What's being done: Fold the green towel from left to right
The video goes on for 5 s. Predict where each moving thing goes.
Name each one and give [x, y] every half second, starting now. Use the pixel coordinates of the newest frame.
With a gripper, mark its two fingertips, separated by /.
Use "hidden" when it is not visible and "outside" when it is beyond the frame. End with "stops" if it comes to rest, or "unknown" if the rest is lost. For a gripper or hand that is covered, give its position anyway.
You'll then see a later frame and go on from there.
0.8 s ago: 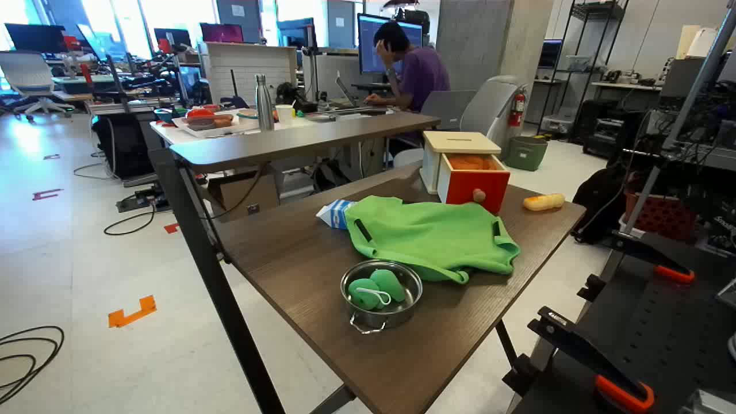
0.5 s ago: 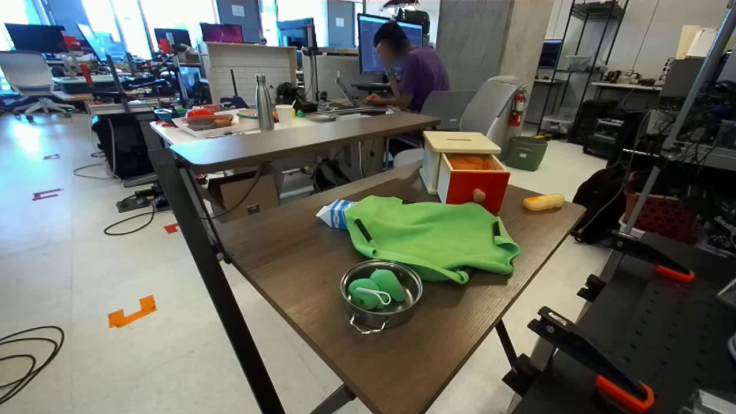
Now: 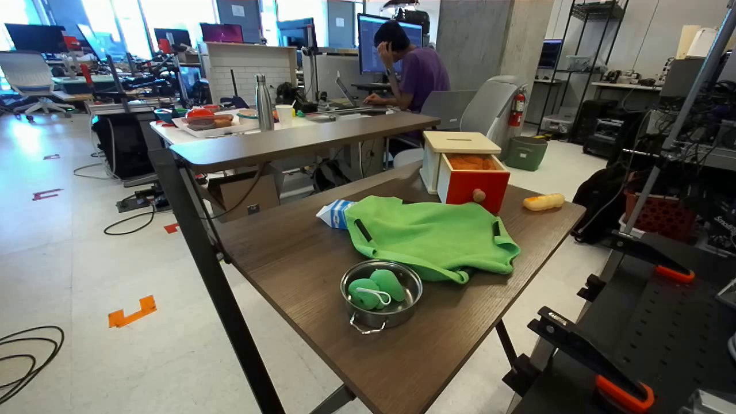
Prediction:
gripper: outside outside [545, 48]/[509, 54] [451, 101]/[407, 109] [420, 159]/[375, 174] [408, 186]/[361, 202] [395, 201]/[349, 218] [390, 221]/[350, 239] [376, 231]/[361, 238] [364, 219]/[363, 219] [378, 195]/[376, 195]

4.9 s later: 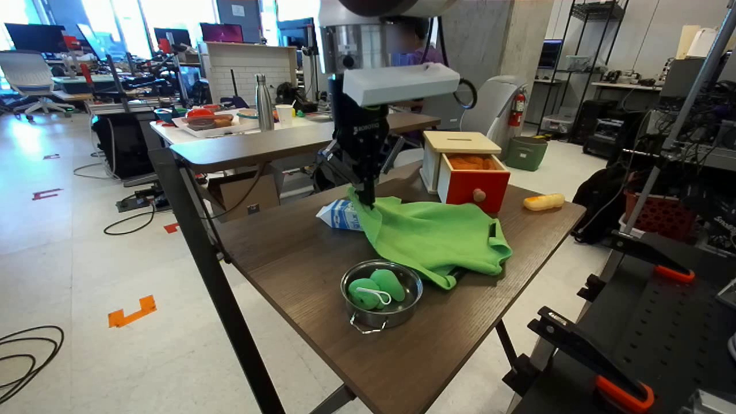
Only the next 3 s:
green towel: [431, 236] [442, 225] [453, 214] [464, 220] [464, 230] stops
gripper: [369, 201]/[368, 201] [414, 171]/[413, 171] [470, 159]/[469, 159] [503, 185]/[502, 185] [507, 207]/[506, 208] [506, 215]/[498, 219] [508, 188]/[479, 201]

